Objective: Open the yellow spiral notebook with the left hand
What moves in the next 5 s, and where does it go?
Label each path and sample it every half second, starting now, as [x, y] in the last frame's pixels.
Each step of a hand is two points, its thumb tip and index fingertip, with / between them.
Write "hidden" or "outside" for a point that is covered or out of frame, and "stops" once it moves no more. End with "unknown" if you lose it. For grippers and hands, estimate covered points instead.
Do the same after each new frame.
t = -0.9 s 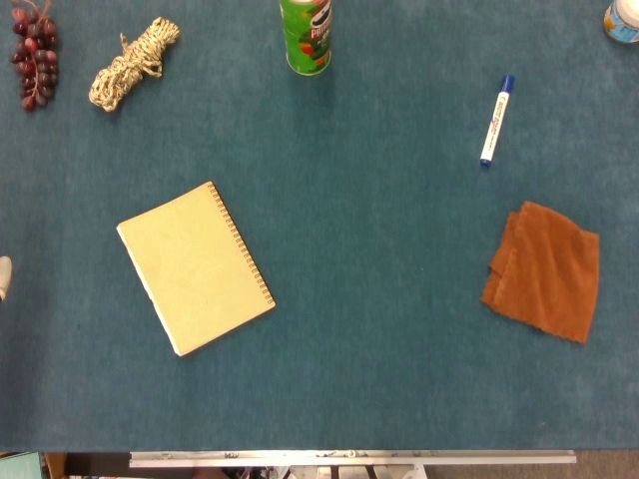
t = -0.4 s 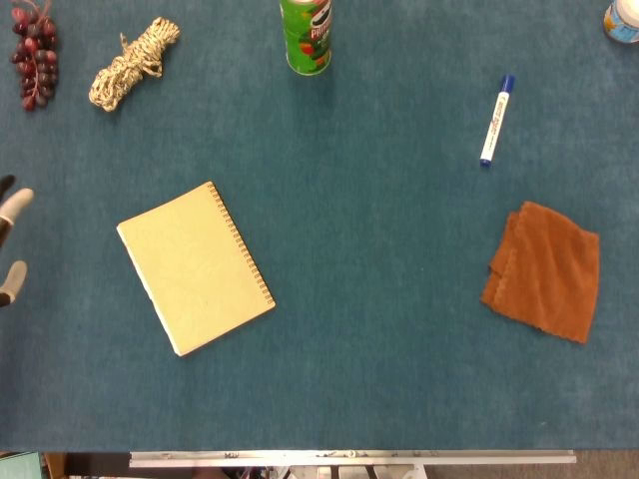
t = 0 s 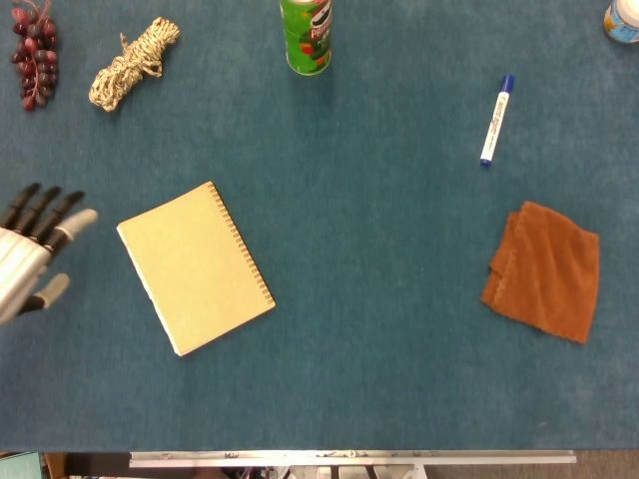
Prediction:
yellow spiral notebook: [196, 267] [196, 267] [196, 267] [199, 266] [212, 262] [229, 257] [236, 255] [218, 250] [154, 249] [153, 256] [179, 252]
five-fingered robot hand: [65, 277]/[95, 214] [114, 294]/[155, 243] [138, 298]/[182, 254] [151, 296]/[192, 255] [170, 297]/[205, 257] [191, 294]/[214, 266] [207, 290]/[219, 281] [180, 271]/[193, 264] [123, 252]/[135, 248] [170, 255]/[182, 254] [238, 259]/[253, 256]

